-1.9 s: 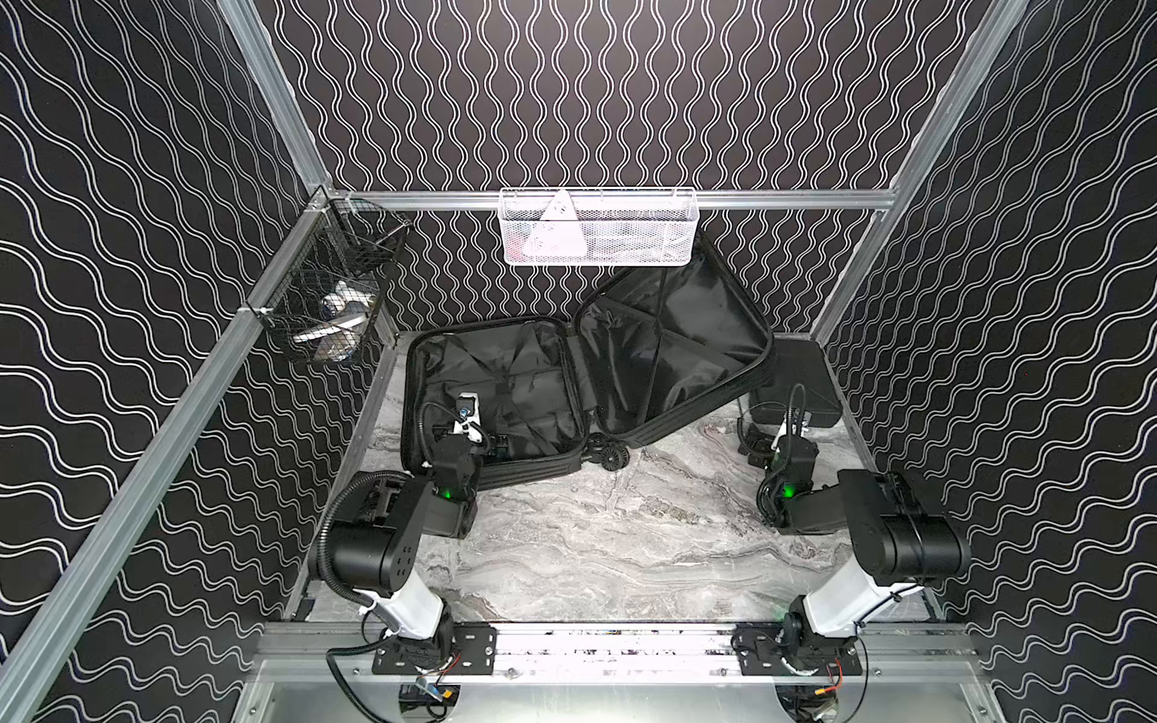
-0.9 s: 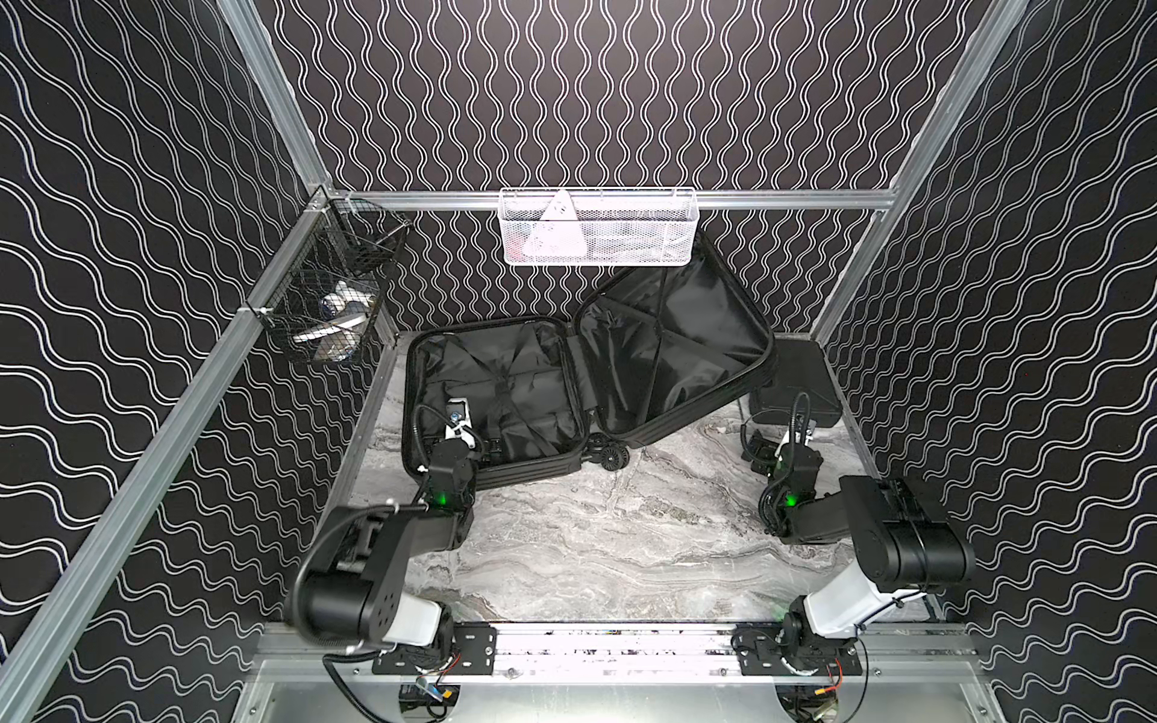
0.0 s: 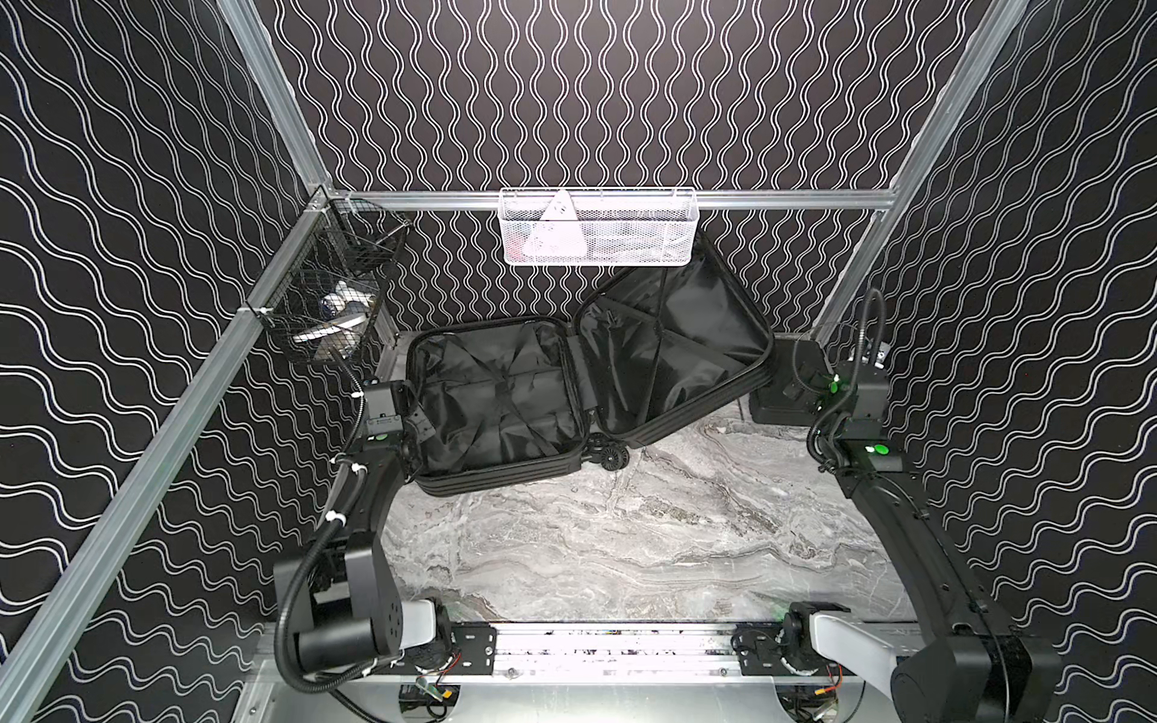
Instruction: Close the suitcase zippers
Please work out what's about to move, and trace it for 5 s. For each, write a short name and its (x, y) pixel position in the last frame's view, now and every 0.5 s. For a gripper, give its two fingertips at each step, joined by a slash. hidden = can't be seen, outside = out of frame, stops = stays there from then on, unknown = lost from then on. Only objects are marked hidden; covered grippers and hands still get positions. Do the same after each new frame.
black hard-shell suitcase: (588, 374) (588, 372) (587, 371) (586, 374) (576, 390) (556, 397) (575, 395) (582, 407) (555, 416) (541, 419) (539, 419)
left gripper: (425, 430)/(430, 441) (423, 430)/(428, 442) (419, 424)/(424, 437) (411, 399)/(415, 413) (410, 375)/(412, 393) (456, 336)/(456, 354) (610, 356)/(615, 371) (687, 414)/(683, 428) (649, 422)/(643, 437) (644, 433)/(636, 446) (648, 439)/(640, 451)
right gripper: (795, 361)/(799, 381) (782, 342)/(784, 360) (767, 326)/(770, 342) (757, 322)/(760, 337) (759, 380)/(761, 394) (725, 439)/(727, 452) (688, 450)/(688, 462) (689, 459)/(689, 472) (649, 479)/(649, 491) (679, 462)/(681, 473) (697, 454)/(701, 465)

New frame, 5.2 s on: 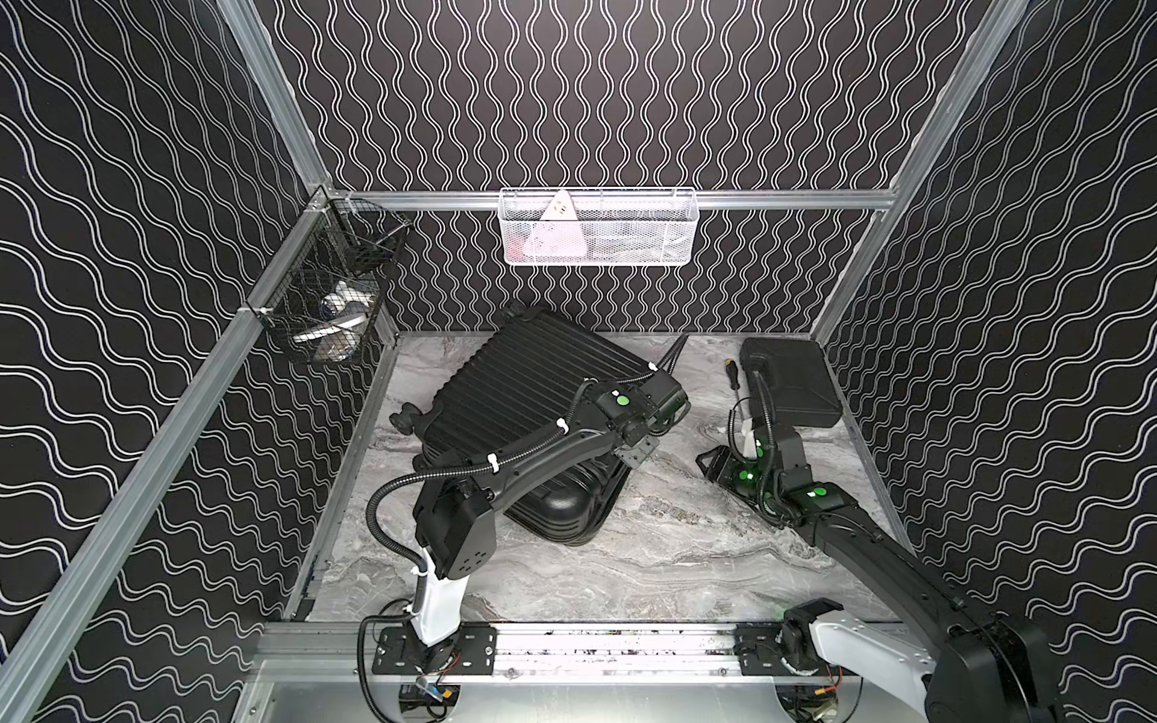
black hard-shell suitcase: (539, 419) (576, 431) (566, 431) (538, 427) (512, 421) (512, 421) (512, 422) (517, 426) (527, 435) (523, 424) (534, 411)
left gripper: (649, 439)/(640, 452) (633, 483)/(623, 490) (598, 487)/(586, 491) (547, 470)/(536, 474) (472, 432)/(464, 444) (435, 428)/(431, 441) (425, 437)/(424, 450) (432, 426)/(430, 439) (437, 379)/(435, 395) (444, 359)/(442, 375) (451, 358)/(450, 374)
right gripper: (696, 455)/(700, 466) (713, 437)/(717, 446) (678, 458)/(681, 467) (625, 485)/(627, 495) (590, 479)/(591, 490) (603, 468)/(604, 478) (630, 452)/(633, 459) (663, 444)/(666, 451) (667, 473)/(669, 481) (633, 491)/(635, 498) (629, 492)/(631, 499)

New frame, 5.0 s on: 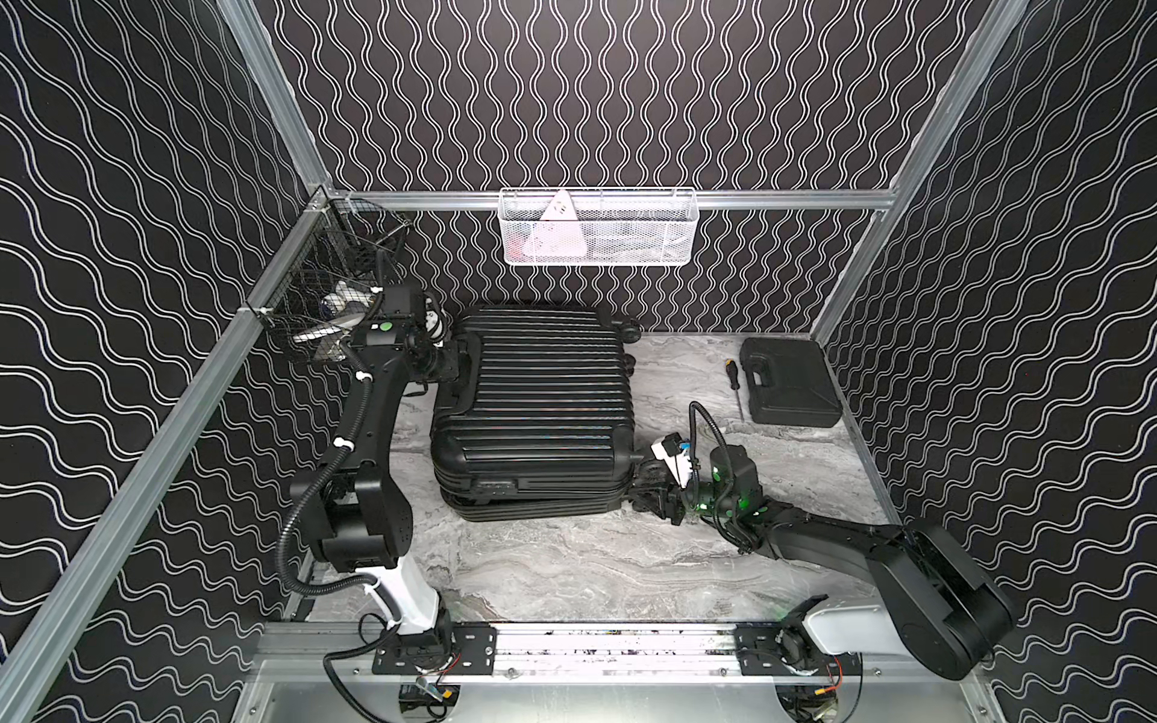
left gripper: (452, 358)/(450, 374) (450, 356)/(448, 372) (450, 356)/(448, 372) (450, 357)/(448, 373) (448, 358)/(446, 374) (452, 359)/(450, 375) (492, 379)/(487, 394) (584, 468)/(572, 475) (613, 477)/(601, 484) (624, 466)/(611, 475) (627, 454)/(616, 465)

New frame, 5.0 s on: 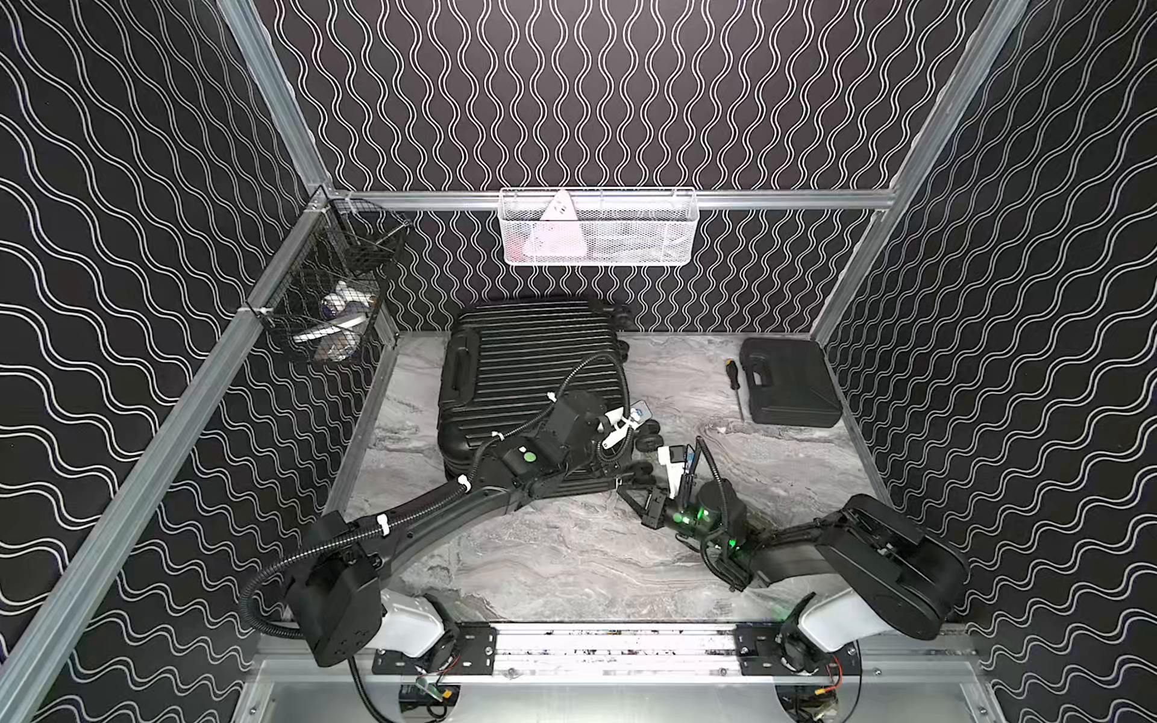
black hard-shell suitcase: (535, 399) (533, 399) (533, 399) (533, 399) (535, 401) (547, 408) (568, 412) (578, 404) (589, 396) (596, 391) (597, 390)
left gripper: (627, 454)/(616, 465) (535, 400)/(529, 413) (451, 357)/(449, 373) (450, 360)/(448, 376) (458, 366)/(457, 382) (469, 385)/(470, 401) (495, 417)/(497, 432) (514, 407)/(515, 421) (532, 397)/(532, 411) (506, 436)/(496, 439) (523, 436)/(512, 433)
right gripper: (616, 486)/(618, 492) (611, 491)/(613, 496) (608, 492)/(610, 497) (606, 492)/(607, 498) (606, 494)/(607, 500) (599, 502)/(601, 508) (578, 520)/(581, 526) (601, 510)/(603, 515) (624, 500)/(626, 505) (646, 487)/(648, 492) (647, 486)/(649, 492)

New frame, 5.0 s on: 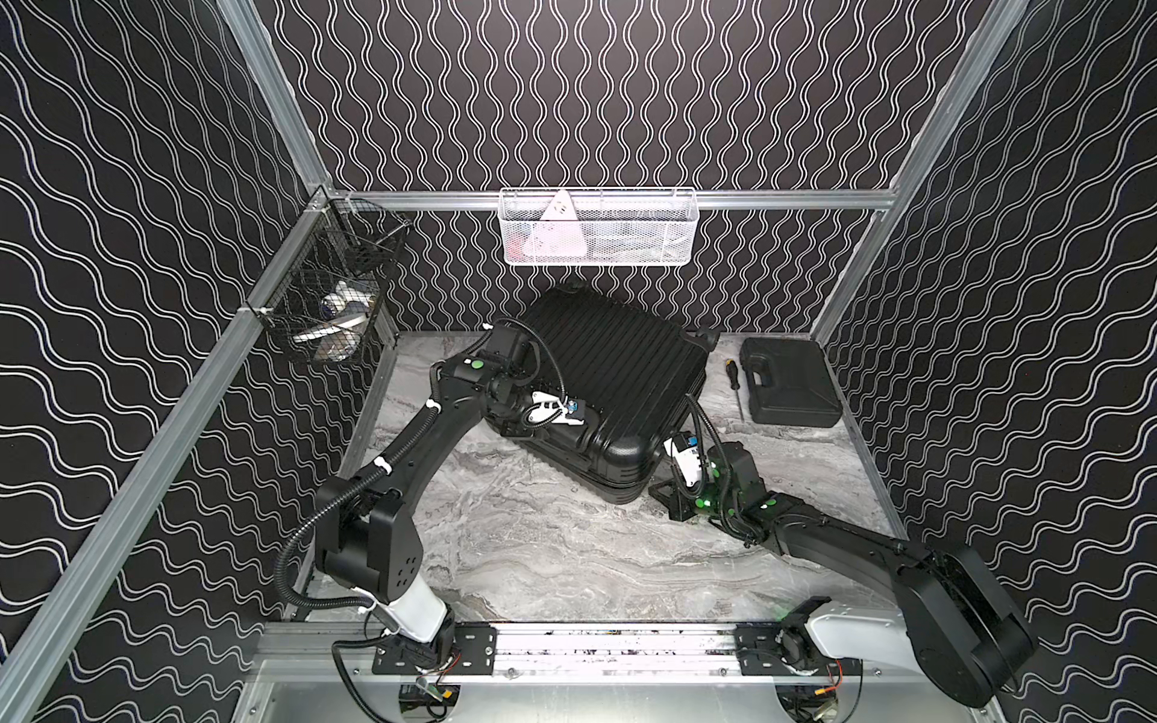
black hard-shell suitcase: (597, 390) (572, 394) (559, 397) (545, 403) (536, 409) (533, 410) (526, 411) (519, 412) stops
left gripper: (524, 436)/(513, 432) (532, 450)/(519, 447) (545, 455)/(533, 455) (576, 451)/(563, 457) (603, 442)/(591, 452) (611, 432)/(602, 445) (604, 433)/(595, 445) (598, 433)/(589, 446) stops
right gripper: (647, 486)/(649, 492) (652, 485)/(654, 490) (638, 487)/(640, 492) (620, 487)/(622, 493) (606, 488)/(607, 493) (599, 492)/(600, 497) (601, 497)/(602, 503) (603, 502)/(604, 509) (603, 488)/(600, 499) (596, 472)/(590, 484) (586, 470)/(582, 479)

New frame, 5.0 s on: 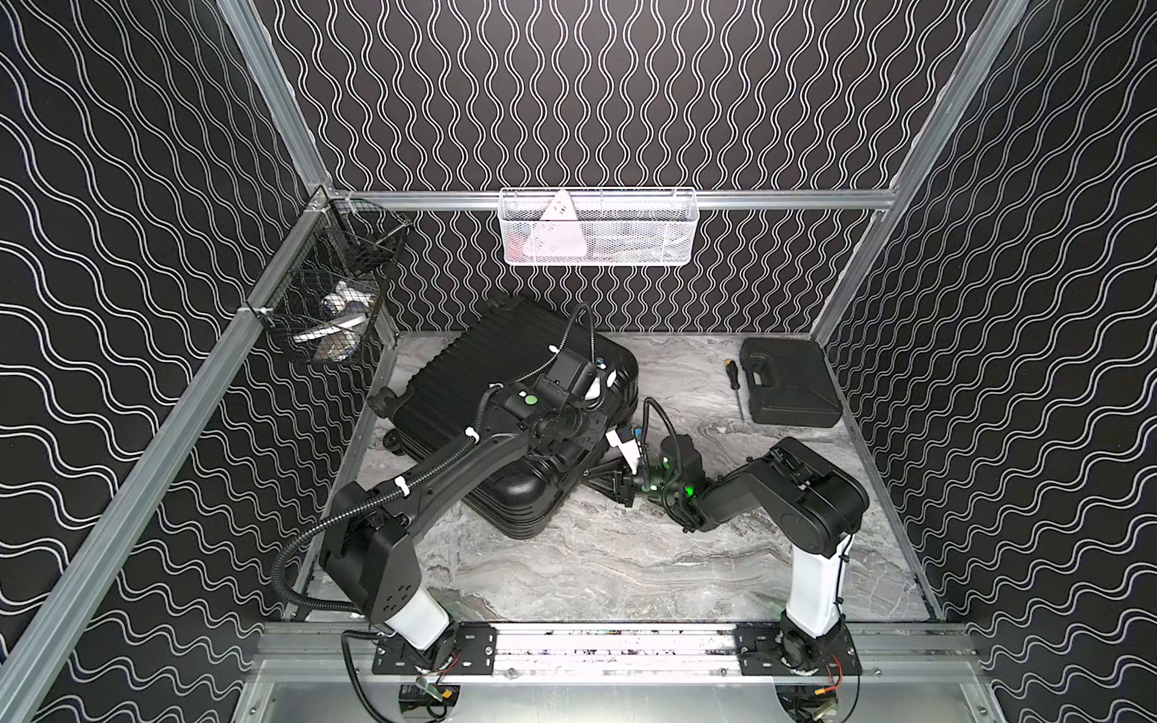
black hard-shell suitcase: (513, 414) (513, 414) (513, 412) (513, 406) (513, 402) (512, 401) (513, 402) (521, 403) (522, 403) (545, 400) (573, 397)
left gripper: (591, 436)/(582, 448) (591, 436)/(582, 448) (591, 434)/(582, 446) (598, 418)/(591, 432) (602, 407)/(594, 421) (607, 395)/(601, 410) (588, 377)/(583, 393) (472, 364)/(469, 380) (422, 391)/(420, 407) (448, 419)/(444, 435) (485, 449)/(478, 467)
right gripper: (586, 470)/(582, 479) (589, 474)/(588, 479) (593, 472)/(593, 477) (569, 499)/(569, 504) (553, 506)/(554, 512) (550, 507)/(551, 513) (568, 510)/(570, 515) (585, 510)/(586, 515) (589, 508)/(591, 514) (623, 491)/(625, 497) (667, 470)/(669, 477)

